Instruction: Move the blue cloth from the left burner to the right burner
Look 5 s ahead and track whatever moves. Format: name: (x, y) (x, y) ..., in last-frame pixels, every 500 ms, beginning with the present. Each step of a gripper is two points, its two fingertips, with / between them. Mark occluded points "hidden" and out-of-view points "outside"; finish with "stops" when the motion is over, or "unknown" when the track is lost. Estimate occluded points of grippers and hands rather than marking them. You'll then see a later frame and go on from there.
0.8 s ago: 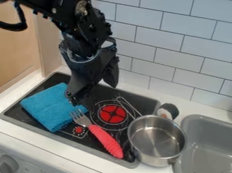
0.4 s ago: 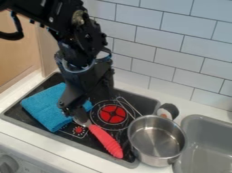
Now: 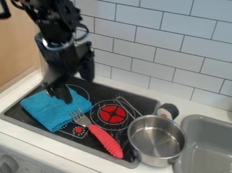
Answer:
blue cloth: (56, 106) (56, 106) (56, 106) (56, 106) (56, 105) (58, 104) (67, 101) (87, 100) (102, 101) (105, 101) (107, 102)
fork with red handle: (99, 135) (99, 135) (99, 135) (99, 135) (99, 135) (100, 135) (104, 133) (112, 134) (119, 136) (120, 136) (121, 137)
black robot gripper: (69, 103)/(90, 81) (54, 93)/(74, 76) (47, 98)/(67, 83) (46, 105)/(65, 91) (46, 109)/(64, 95) (46, 110)/(64, 96) (57, 107)/(73, 93) (78, 106)/(93, 93) (94, 107)/(109, 94) (98, 108)/(114, 94) (100, 108)/(116, 95)

